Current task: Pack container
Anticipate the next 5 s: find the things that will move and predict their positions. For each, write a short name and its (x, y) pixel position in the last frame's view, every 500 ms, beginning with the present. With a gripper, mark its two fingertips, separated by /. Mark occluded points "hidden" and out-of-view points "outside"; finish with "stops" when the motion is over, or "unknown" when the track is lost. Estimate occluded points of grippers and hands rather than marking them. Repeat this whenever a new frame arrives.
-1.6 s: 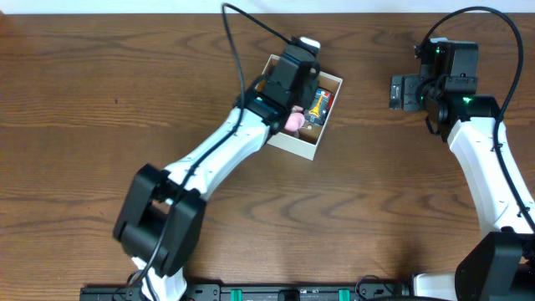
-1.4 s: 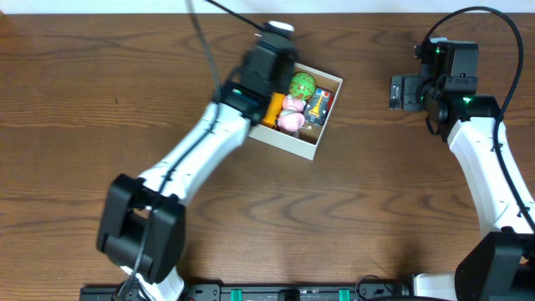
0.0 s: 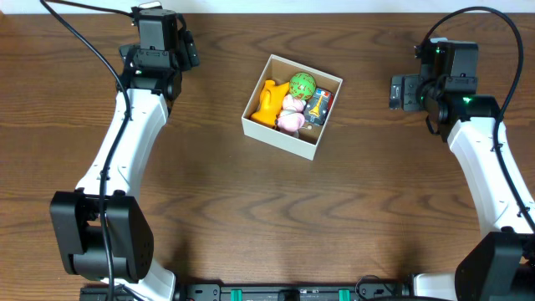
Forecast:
robot's left gripper: (137, 51)/(180, 42) (137, 51)/(180, 42) (137, 52)/(180, 43) (137, 52)/(180, 43) (137, 52)/(180, 43) (137, 52)/(180, 43) (137, 52)/(180, 43) (137, 52)/(180, 43) (137, 52)/(180, 43) (128, 65)/(173, 56) (41, 128)/(107, 107)
robot's right gripper: (395, 86)/(439, 85) (395, 87)/(440, 85) (410, 80)/(467, 75) (428, 151)/(495, 144) (388, 162)/(437, 156) (383, 169)/(430, 164) stops

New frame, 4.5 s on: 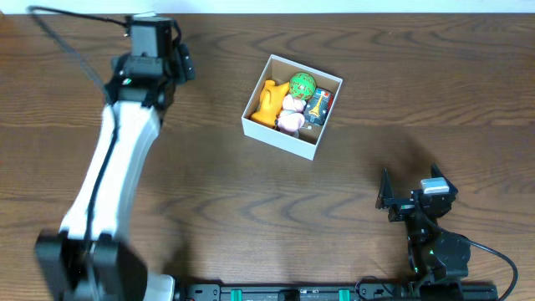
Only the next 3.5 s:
robot's left gripper: (128, 65)/(173, 56) (41, 128)/(107, 107) (66, 216)/(121, 194) (121, 182)/(160, 163) (125, 185)/(162, 167) stops

